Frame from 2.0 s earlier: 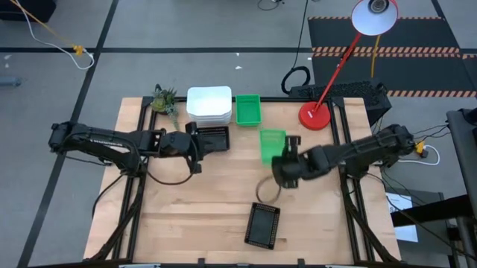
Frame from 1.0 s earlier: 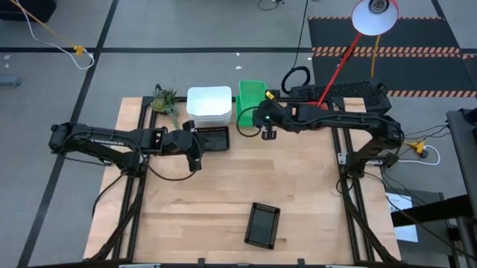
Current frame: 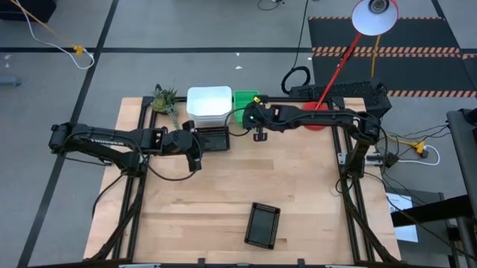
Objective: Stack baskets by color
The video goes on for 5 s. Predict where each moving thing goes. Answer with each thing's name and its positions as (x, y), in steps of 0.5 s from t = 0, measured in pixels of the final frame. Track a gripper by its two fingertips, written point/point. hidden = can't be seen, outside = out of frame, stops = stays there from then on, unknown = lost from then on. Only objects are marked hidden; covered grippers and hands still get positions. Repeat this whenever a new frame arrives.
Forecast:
black plastic basket: (262, 226) (262, 226) (262, 226) (262, 226) (262, 226) (262, 226) (262, 226) (267, 225) (268, 224) (269, 219) (262, 202)
robot's left gripper: (210, 142)/(211, 148) (210, 142)/(211, 148) (210, 142)/(212, 148) (223, 155)/(223, 162) (237, 185)/(235, 192) (241, 217)/(236, 222) (251, 219)/(245, 222) (255, 220)/(249, 221) (258, 224)/(253, 225) (256, 225)/(255, 225) (257, 212)/(257, 212)
robot's right gripper: (251, 115)/(251, 115) (252, 116)/(252, 116) (251, 118)/(251, 113) (262, 143)/(263, 137) (281, 165)/(281, 159) (282, 170)/(283, 164) stops

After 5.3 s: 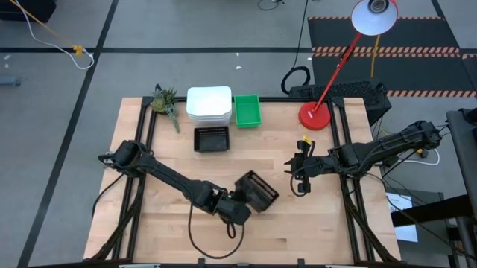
black plastic basket: (256, 191) (242, 168) (223, 146) (211, 137) stops
robot's left gripper: (251, 199)/(251, 199) (243, 179)/(243, 179) (220, 152)/(220, 152) (212, 144)/(212, 144) (213, 142)/(213, 143) (214, 142)/(214, 144) (217, 142)/(218, 149) (205, 131)/(209, 139) (199, 138)/(202, 146) (203, 145)/(203, 145) (204, 142)/(204, 143)
robot's right gripper: (284, 170)/(284, 164) (284, 170)/(284, 164) (284, 170)/(284, 164) (284, 170)/(284, 164) (284, 170)/(284, 164) (284, 170)/(284, 164) (284, 170)/(284, 164) (280, 170)/(280, 164) (284, 162)/(283, 162) (295, 158)/(295, 158) (296, 162)/(296, 162)

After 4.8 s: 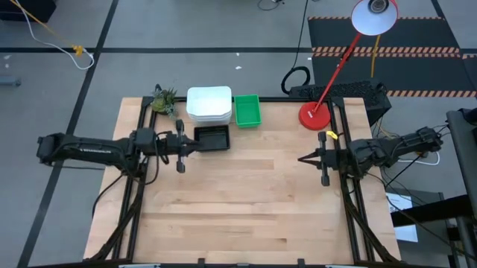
robot's left gripper: (206, 145)/(206, 145) (202, 146)/(202, 147) (202, 150)/(202, 151) (199, 148)/(199, 148) (198, 141)/(198, 141) (198, 144)/(198, 144) (195, 146)/(195, 146) (197, 151)/(197, 151) (198, 156)/(198, 156) (194, 155)/(194, 156) (188, 153)/(188, 153)
robot's right gripper: (298, 160)/(298, 160) (294, 166)/(294, 166) (294, 170)/(294, 170) (295, 167)/(295, 167) (298, 163)/(298, 163) (300, 163)/(300, 163) (301, 161)/(301, 161) (298, 156)/(298, 156) stops

